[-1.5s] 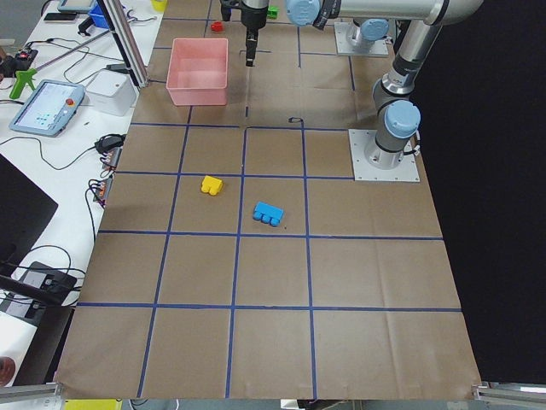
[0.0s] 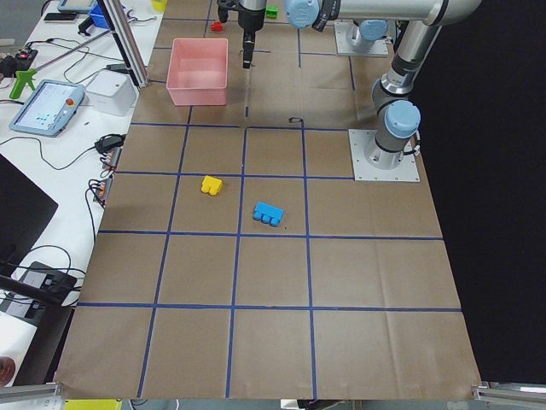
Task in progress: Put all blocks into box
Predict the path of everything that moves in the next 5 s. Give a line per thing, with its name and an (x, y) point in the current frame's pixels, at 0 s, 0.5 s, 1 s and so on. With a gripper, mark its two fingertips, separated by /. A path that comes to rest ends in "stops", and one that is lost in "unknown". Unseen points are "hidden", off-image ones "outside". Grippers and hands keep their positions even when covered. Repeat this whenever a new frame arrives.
blue block: (268, 214) (268, 214) (268, 214) (268, 214) (268, 214) (268, 214) (268, 214) (268, 214) (261, 203) (254, 192) (247, 181)
robot's left gripper: (245, 69)/(246, 52) (232, 101)/(235, 81) (232, 155)/(241, 133) (244, 191)/(259, 169) (248, 205)/(262, 184) (249, 216)/(261, 197) (255, 221)/(266, 202) (257, 223)/(268, 203) (259, 221)/(266, 208) (259, 224)/(266, 211) (238, 194)/(245, 180)
robot's right gripper: outside outside outside outside (269, 7)/outside (270, 13)/(273, 3) (271, 17)/(275, 7) (273, 17)/(276, 8) (274, 17)/(276, 11) (273, 9)/(275, 3) outside

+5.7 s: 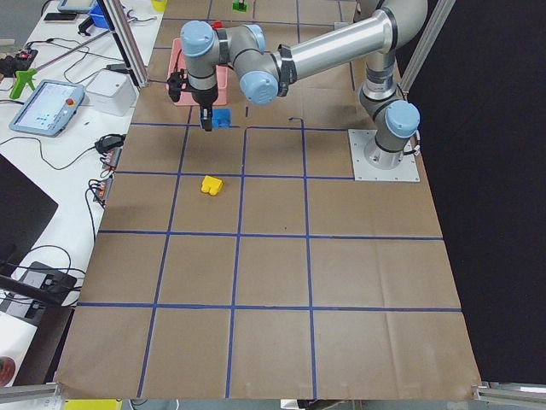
blue block: (217, 118) (204, 106) (192, 95) (180, 83) (186, 76) (192, 70) (196, 80) (199, 86) stops
green block: (240, 5) (228, 28) (216, 51) (204, 73) stops
robot's left gripper: (210, 132)/(211, 118) (190, 101)/(189, 88) (178, 96)/(177, 83) (175, 94)/(174, 82) (183, 80)/(182, 69) (188, 80)/(188, 70) (191, 80)/(190, 68) (182, 68)/(180, 52) (176, 93)/(176, 75) (181, 143)/(189, 123) (196, 175)/(207, 154)
robot's right gripper: (243, 11)/(244, 6) (222, 29)/(222, 26) (208, 41)/(208, 38) (204, 38)/(203, 34) (209, 12)/(207, 6) (220, 9)/outside (219, 24)/(218, 13) (220, 31)/(219, 20) (221, 34)/(221, 24) (221, 32)/(221, 28) (222, 24)/(222, 20)

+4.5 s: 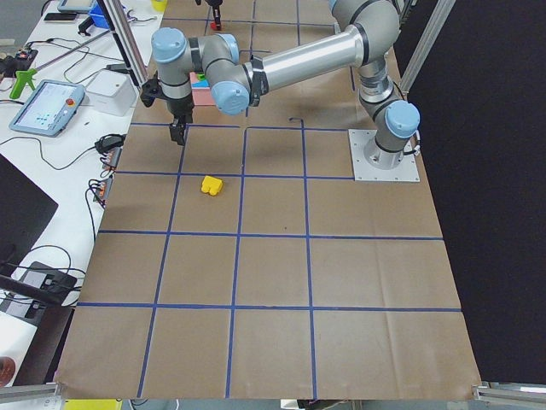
yellow block: (212, 185) (212, 185) (212, 185) (212, 185) (212, 185) (206, 181) (197, 175) (188, 157) (179, 115) (179, 94) (183, 83)
red block: (217, 26) (219, 17) (215, 18) (208, 26) (202, 33) (201, 48) (204, 67) (206, 80) hidden hidden hidden
robot's left gripper: (181, 143)/(189, 123) (196, 175)/(207, 154) (200, 187)/(211, 168) (204, 193)/(215, 174) (207, 195)/(218, 177) (209, 193)/(217, 181) (200, 191)/(208, 179) (184, 171)/(190, 157) (178, 128)/(180, 113) (178, 81)/(177, 69) (185, 73)/(183, 62)
robot's right gripper: (221, 32)/(221, 28) (222, 24)/(222, 20) (232, 3)/outside (228, 14)/(228, 12) (208, 40)/(209, 38) (199, 54)/(201, 52) (197, 55)/(200, 50) (203, 42)/(204, 35) (212, 13)/(211, 4) outside outside

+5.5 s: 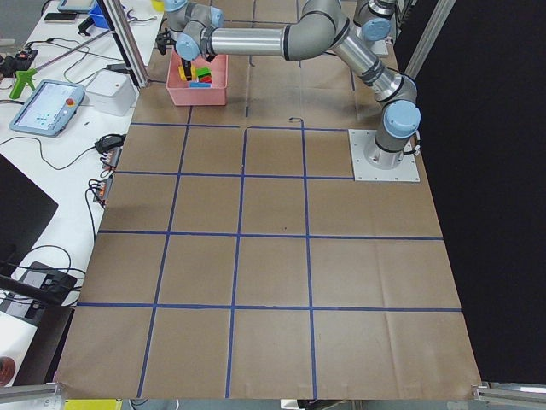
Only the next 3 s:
robot's left gripper: (190, 81)/(189, 71) (190, 76)/(188, 62) (185, 67)/(183, 51) (206, 69)/(207, 51) (242, 72)/(242, 54) (245, 78)/(246, 60) (239, 74)/(241, 57)

